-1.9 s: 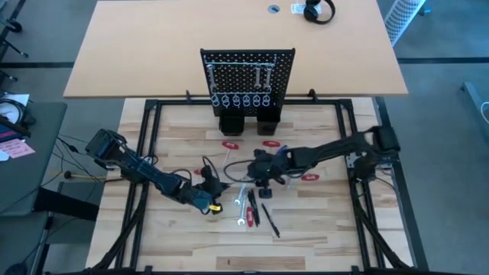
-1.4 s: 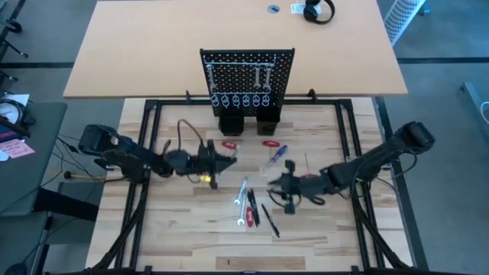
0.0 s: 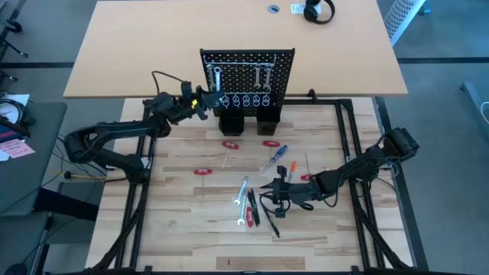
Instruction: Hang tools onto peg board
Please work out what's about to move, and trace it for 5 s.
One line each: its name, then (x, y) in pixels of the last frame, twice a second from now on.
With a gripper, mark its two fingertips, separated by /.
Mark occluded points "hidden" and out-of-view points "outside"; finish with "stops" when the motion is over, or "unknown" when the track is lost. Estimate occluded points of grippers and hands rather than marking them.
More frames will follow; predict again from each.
left gripper: (222, 92)/(224, 94) (223, 92)/(225, 94) (224, 91)/(225, 93) (224, 89)/(225, 91) (225, 89)/(226, 91) (224, 87)/(228, 92) (228, 99)/(233, 108) (233, 125)/(237, 135) (236, 153)/(239, 163) (230, 183)/(235, 190) (230, 187)/(234, 192)
right gripper: (260, 187)/(260, 195) (260, 187)/(260, 195) (260, 187)/(260, 195) (260, 187)/(260, 195) (260, 187)/(260, 195) (260, 187)/(260, 195) (260, 187)/(260, 195) (260, 191)/(260, 199) (258, 192)/(258, 200) (246, 185)/(247, 195) (242, 182)/(244, 191)

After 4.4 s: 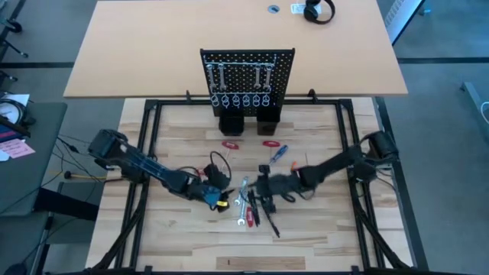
silver combination wrench: (241, 191) (239, 191) (237, 192) (234, 191) (235, 188) (234, 185) (233, 184) stops
left gripper: (230, 182)/(235, 189) (230, 186)/(234, 192) (231, 191)/(233, 194) (231, 193)/(232, 195) (231, 192)/(232, 194) (229, 191)/(231, 193) (228, 186)/(231, 192) stops
right gripper: (247, 186)/(248, 196) (243, 183)/(245, 191) (239, 180)/(242, 187) (236, 177)/(240, 183) (237, 174)/(242, 182) (235, 174)/(240, 182) (239, 176)/(241, 180) (242, 177)/(244, 180) (244, 175)/(245, 177) (246, 175)/(247, 179) (242, 175)/(246, 184)

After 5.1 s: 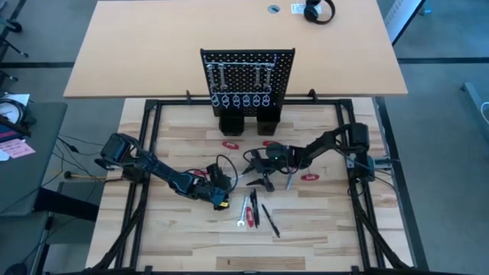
right gripper: (241, 174)/(246, 185) (244, 171)/(247, 180) (244, 173)/(246, 179) (244, 175)/(245, 179) (244, 176)/(244, 179) (251, 171)/(251, 173) (250, 173)/(251, 176) (237, 176)/(239, 184) (234, 179)/(236, 183) stops

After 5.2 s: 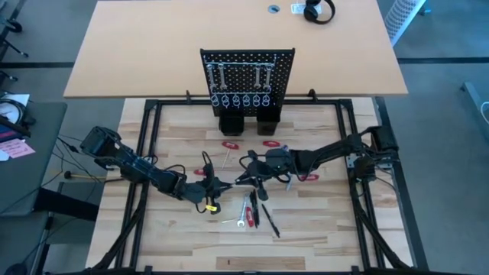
silver combination wrench: (233, 184) (245, 173) (245, 148) (235, 110) (227, 80) stops
black pen: (254, 209) (254, 209) (254, 209) (254, 209) (254, 209) (254, 209) (254, 209) (254, 209) (254, 209) (251, 206) (249, 194)
left gripper: (232, 184)/(232, 186) (244, 172)/(244, 175) (243, 150)/(243, 153) (234, 116)/(235, 118) (227, 88)/(228, 91) (226, 87)/(228, 90) (225, 97)/(227, 101) (223, 123)/(224, 129) (220, 149)/(222, 157) (228, 172)/(230, 181) (232, 186)/(234, 196)
right gripper: (235, 181)/(235, 184) (254, 170)/(254, 173) (267, 179)/(267, 184) (260, 186)/(261, 190) (255, 191)/(256, 196) (255, 191)/(256, 196) (255, 191)/(255, 195) (253, 190)/(254, 195) (252, 189)/(253, 194) (245, 191)/(248, 195) (245, 185)/(248, 188)

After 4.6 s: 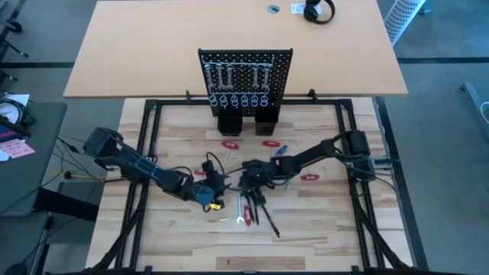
silver combination wrench: (239, 208) (238, 205) (238, 202) (238, 198) (239, 197) (240, 196) (241, 196) (243, 199) (242, 197) (239, 195) (235, 193)
black pen: (250, 205) (248, 192) stops
left gripper: (230, 176)/(231, 186) (233, 189)/(235, 199) (238, 189)/(237, 197) (239, 188)/(236, 193) (240, 188)/(236, 191) (240, 188)/(237, 191) (240, 189)/(237, 191) (239, 193)/(236, 195) (231, 191)/(232, 196) (226, 189)/(228, 196) (223, 188)/(226, 195)
right gripper: (244, 192)/(247, 196) (245, 183)/(248, 186) (251, 199)/(253, 206) (257, 200)/(259, 208) (260, 201)/(262, 210) (261, 203)/(264, 212) (260, 203)/(263, 212) (252, 194)/(253, 205) (242, 189)/(240, 201) (234, 188)/(231, 198) (230, 191)/(229, 196)

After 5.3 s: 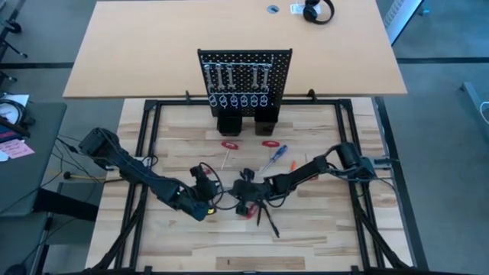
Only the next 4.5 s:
silver combination wrench: (232, 191) (235, 195) (236, 199) (234, 203) stops
left gripper: (221, 185)/(224, 194) (224, 185)/(225, 194) (226, 187)/(226, 195) (226, 191)/(225, 202) (226, 193)/(225, 207) (226, 194)/(225, 207) (226, 196)/(225, 207) (227, 192)/(226, 203) (232, 196)/(231, 204) (228, 197)/(228, 201)

